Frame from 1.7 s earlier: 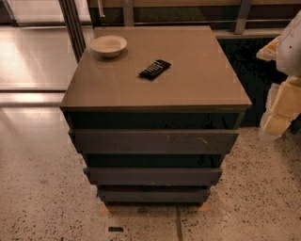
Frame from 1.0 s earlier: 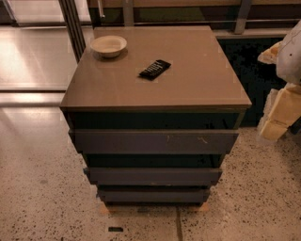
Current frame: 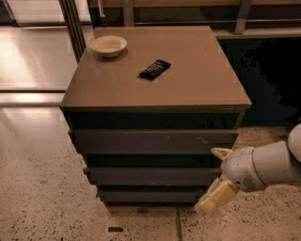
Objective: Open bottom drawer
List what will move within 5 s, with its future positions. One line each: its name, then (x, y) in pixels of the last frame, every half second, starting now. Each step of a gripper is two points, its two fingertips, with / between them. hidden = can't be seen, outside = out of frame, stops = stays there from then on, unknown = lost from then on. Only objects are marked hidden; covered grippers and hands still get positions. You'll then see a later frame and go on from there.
robot gripper with yellow fingers: (212, 151)/(198, 209) (204, 158)/(182, 204) (196, 165)/(178, 195) (189, 171)/(180, 185) (185, 176)/(184, 178) (184, 195)/(183, 197) (181, 209)/(180, 211) (181, 215)/(179, 217) (184, 213)/(183, 215) (188, 214)/(186, 216) (191, 213)/(190, 214)

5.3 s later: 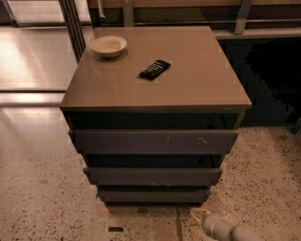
robot gripper with yellow fingers: (192, 209)/(190, 211) (191, 199)/(190, 201) (190, 193)/(190, 195) (190, 192)/(189, 194) (189, 192)/(188, 194) (188, 192)/(187, 194) (187, 191)/(186, 193) (187, 190)/(186, 192) (186, 188)/(185, 190) (187, 187)/(186, 189) (188, 186)/(187, 188)

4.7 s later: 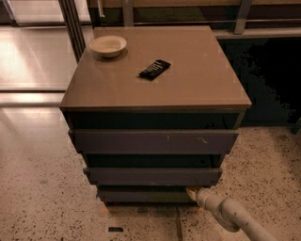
dark gray drawer: (153, 195) (153, 194) (153, 194) (153, 193) (153, 194) (153, 196) (153, 199) (153, 203) (153, 206) (153, 207) (153, 210)
robot gripper with yellow fingers: (187, 187)/(186, 189) (188, 186)/(187, 188) (189, 185)/(188, 187) (189, 184)/(188, 186) (189, 185)/(188, 187) (190, 187)/(189, 189) (191, 191)/(191, 193) (193, 199)/(193, 201) (192, 205)/(191, 207) (189, 208)/(189, 210) (189, 210)/(188, 213)

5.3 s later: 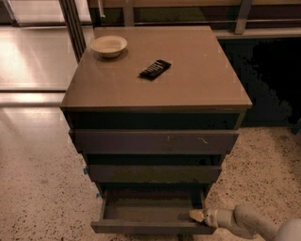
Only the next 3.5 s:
dark gray drawer: (153, 211) (154, 214) (154, 215) stops
robot gripper with yellow fingers: (190, 212)/(189, 214) (190, 217)/(189, 220) (190, 221)/(189, 224) (187, 230)/(186, 233) (183, 236)/(182, 239) (187, 234)/(182, 238) (195, 228)/(178, 239) (206, 220)/(175, 239)

